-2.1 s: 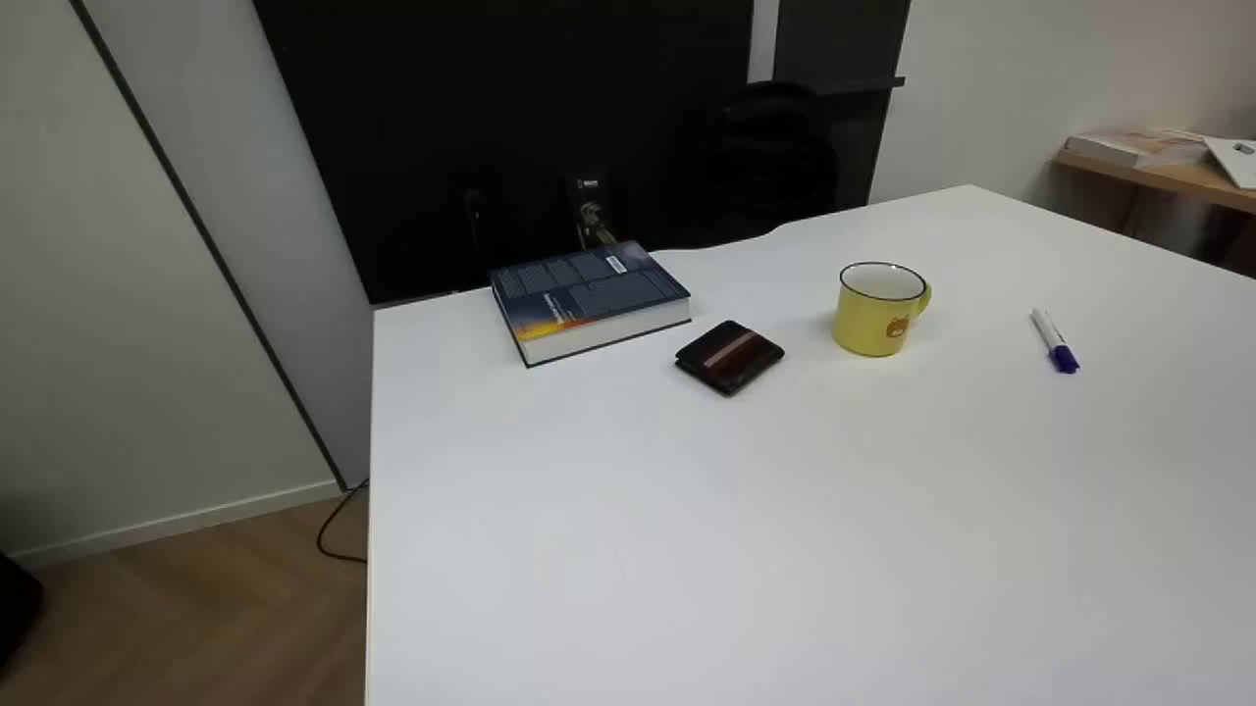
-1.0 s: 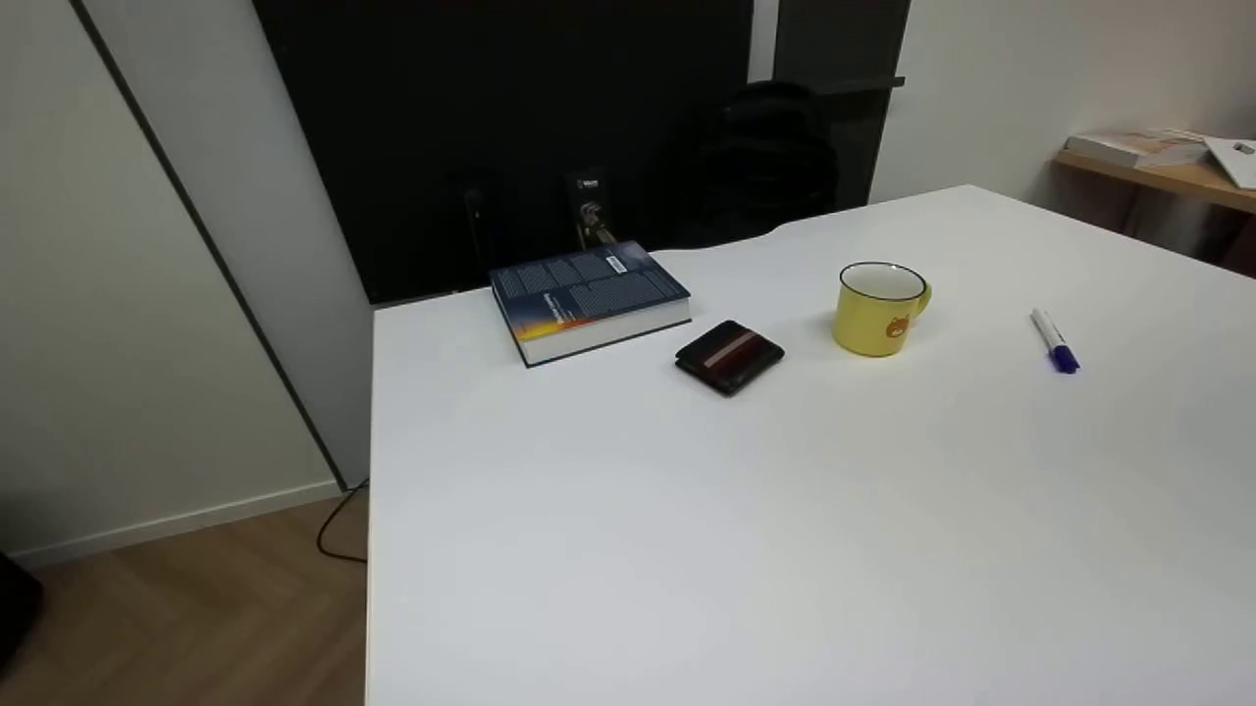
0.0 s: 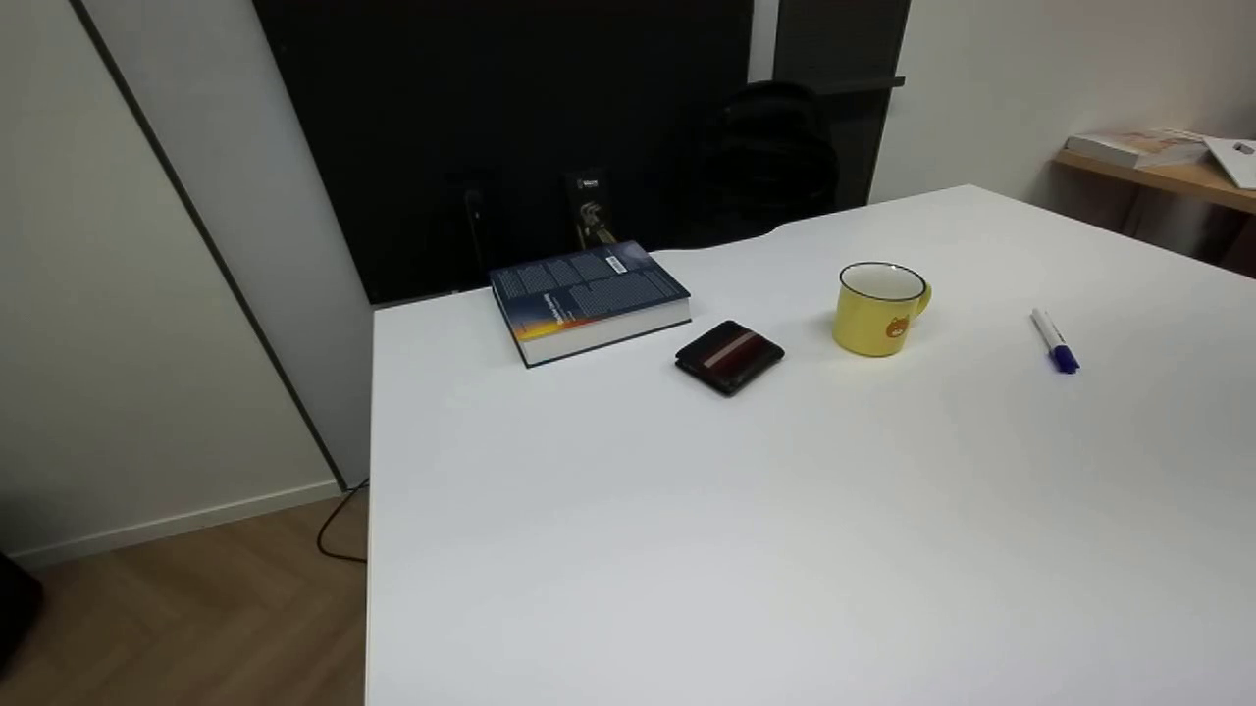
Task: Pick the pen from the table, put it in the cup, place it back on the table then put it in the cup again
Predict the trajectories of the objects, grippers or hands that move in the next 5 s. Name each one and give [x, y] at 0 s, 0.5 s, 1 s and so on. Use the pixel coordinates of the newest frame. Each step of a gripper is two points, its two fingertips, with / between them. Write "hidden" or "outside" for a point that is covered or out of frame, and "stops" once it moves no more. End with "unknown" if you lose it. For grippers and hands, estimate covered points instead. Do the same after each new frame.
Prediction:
gripper: outside outside outside outside outside outside outside/[1170, 153] [1250, 222]/[1133, 212] [1229, 255]/[1119, 244] [1225, 254]/[1116, 244] [1179, 290]/[1077, 277]

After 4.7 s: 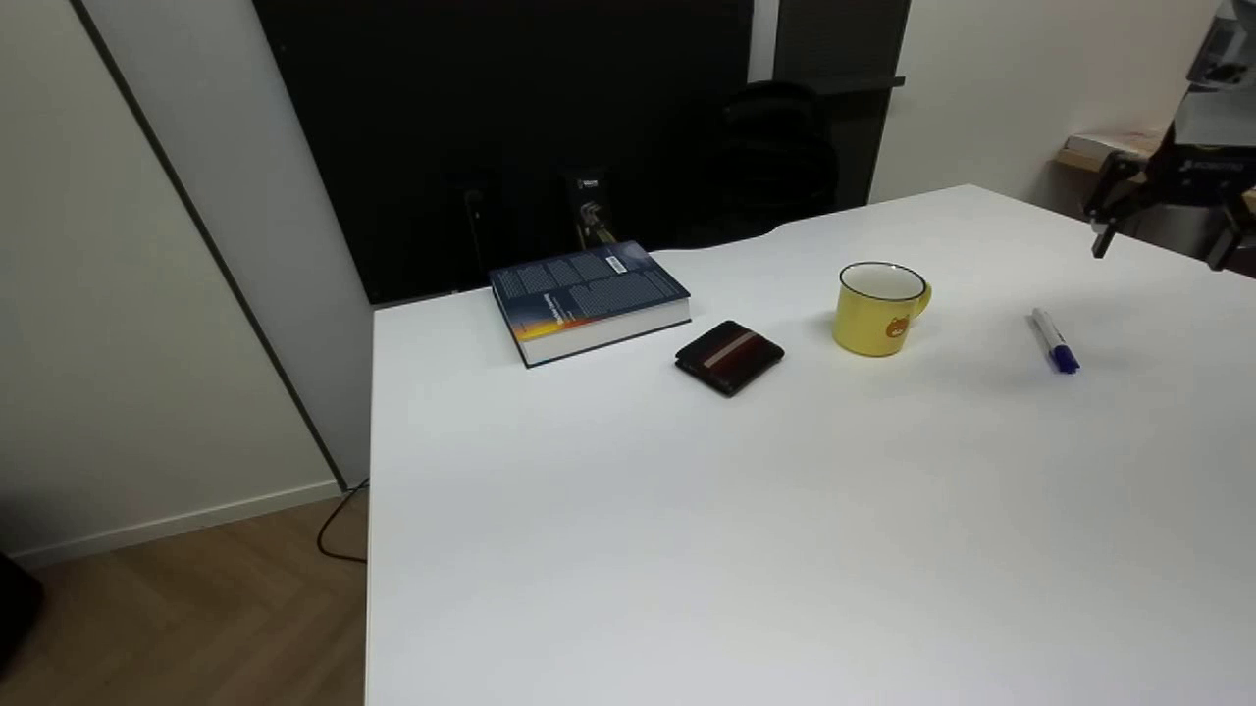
white pen with blue cap: [1056, 341] [1056, 341] [1056, 341] [1056, 341] [1056, 341] [1056, 341] [1056, 341] [1058, 339] [1048, 323] [1016, 288] [988, 251]
gripper: [1208, 262]/[1102, 252] [1157, 311]/[1058, 295] [1113, 319]/[1025, 303] [1103, 344]/[1016, 330] [1106, 353]/[1019, 342] [1108, 360]/[1021, 349] [1088, 362]/[1024, 354] [1072, 354]/[1048, 352] [1067, 333]/[1047, 332] [1026, 294]/[1006, 295] [1002, 259]/[981, 261]

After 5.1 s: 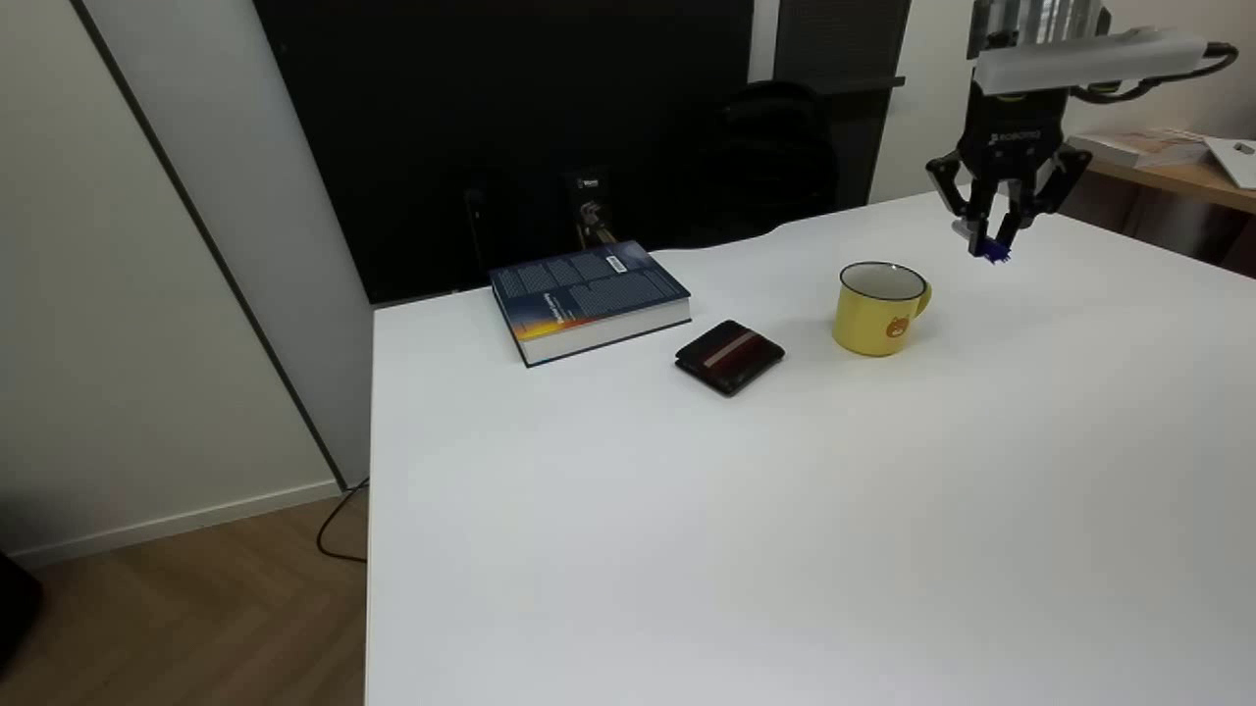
white pen with blue cap: [981, 241] [968, 230] [942, 231] [906, 243] [895, 267] [895, 284] [886, 300] [880, 307] stops
gripper: [998, 252]/[977, 253] [987, 238]/[964, 238] [960, 240]/[939, 237] [920, 251]/[900, 248] [913, 271]/[894, 268] [920, 287]/[900, 283] [924, 301]/[894, 295] [934, 285]/[863, 272] [949, 264]/[867, 258] [978, 269]/[901, 270] [1012, 270]/[934, 271]

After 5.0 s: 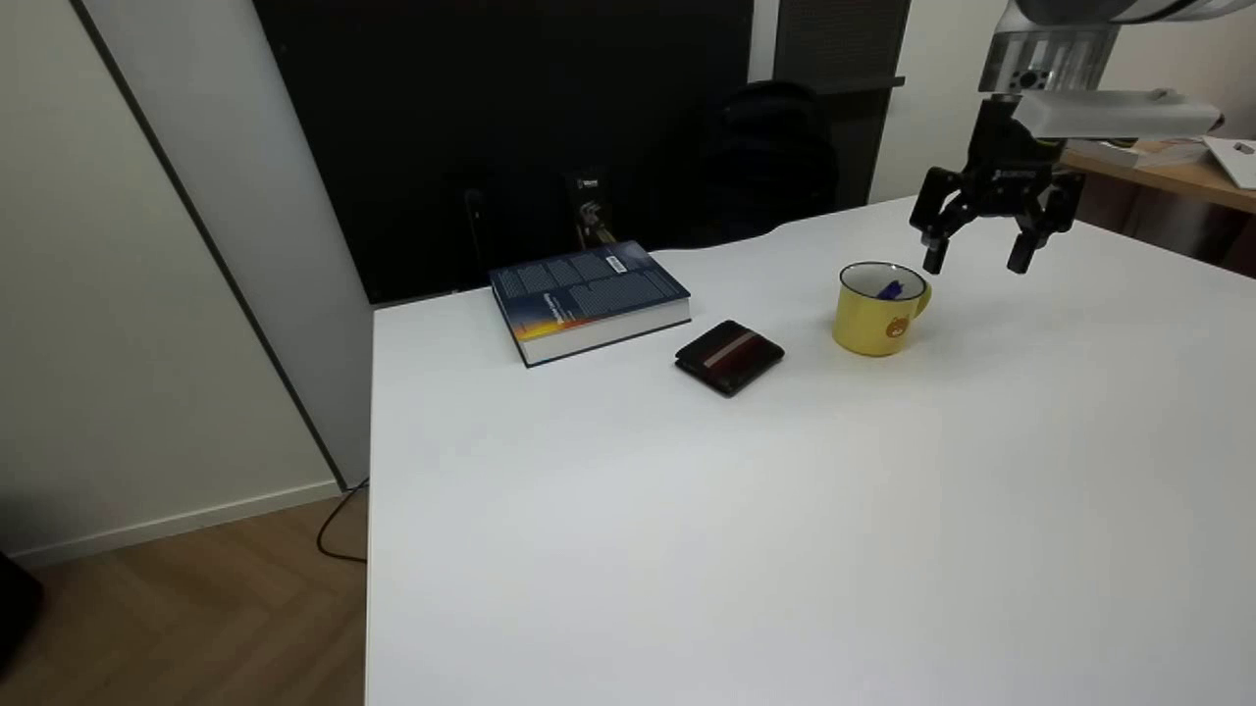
gripper: [1012, 270]/[934, 271] [1014, 264]/[937, 264] [999, 257]/[925, 254] [984, 254]/[911, 251] [957, 247]/[887, 249] [968, 280]/[897, 287] [969, 280]/[899, 286] [966, 274]/[896, 285] [945, 272]/[876, 285] [919, 283]/[876, 293] [902, 287]/[886, 291]

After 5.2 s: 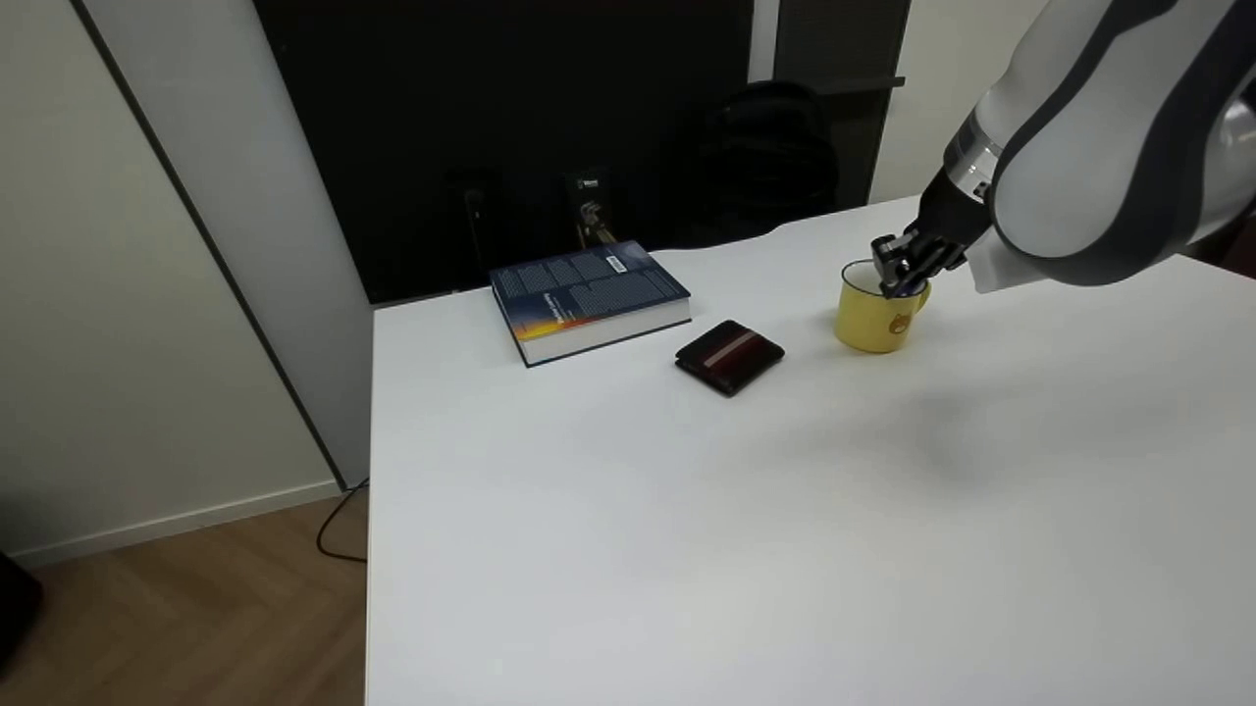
white pen with blue cap: [879, 306] [878, 290] [875, 271] [859, 233] [842, 196] [866, 298] [898, 389] [904, 402] [900, 412] stops
gripper: [903, 287]/[887, 290] [910, 273]/[894, 276] [904, 248]/[888, 251] [897, 203]/[880, 203] [874, 171]/[858, 168] [903, 275]/[889, 271] [941, 384]/[927, 380] [959, 418]/[936, 414] [966, 400]/[914, 395] [969, 332]/[902, 332] [992, 320]/[920, 330]

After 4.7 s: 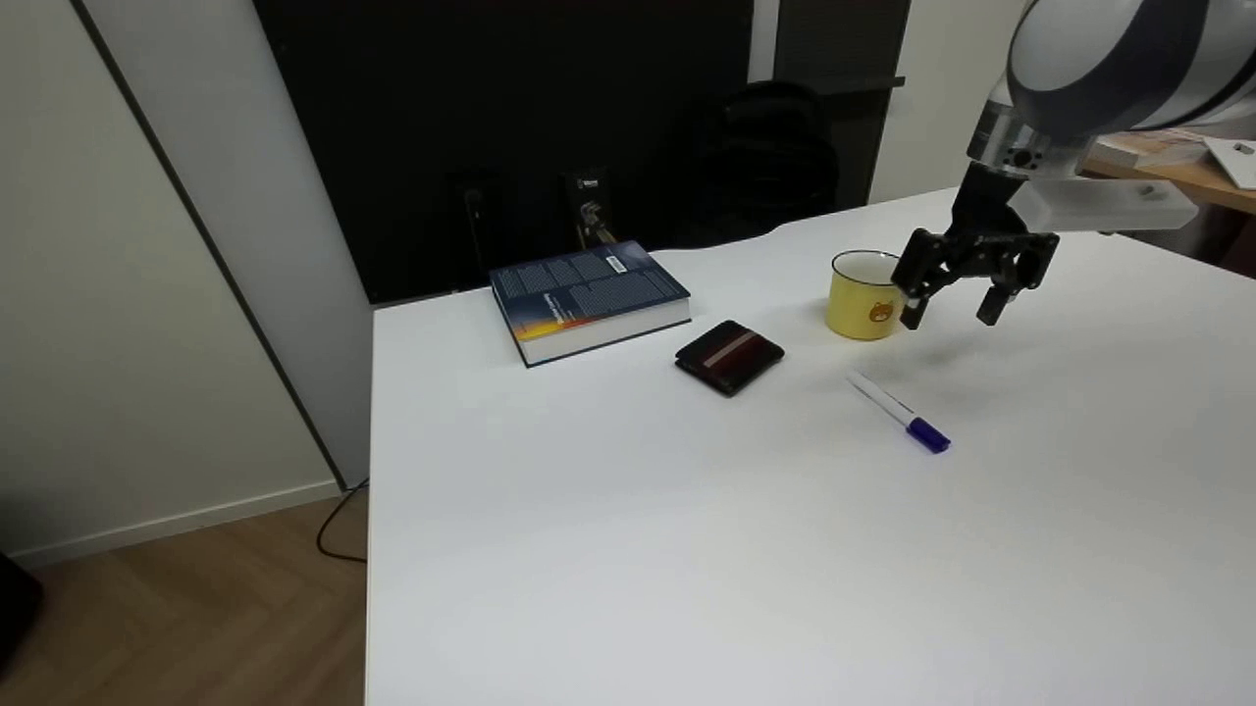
gripper: [982, 320]/[912, 324] [993, 320]/[922, 333] [989, 313]/[919, 329] [973, 317]/[904, 333] [947, 335]/[881, 353] [925, 350]/[861, 368] [922, 359]/[857, 377] [921, 376]/[855, 394] [927, 390]/[861, 409] [920, 404]/[872, 418] [911, 401]/[895, 406]

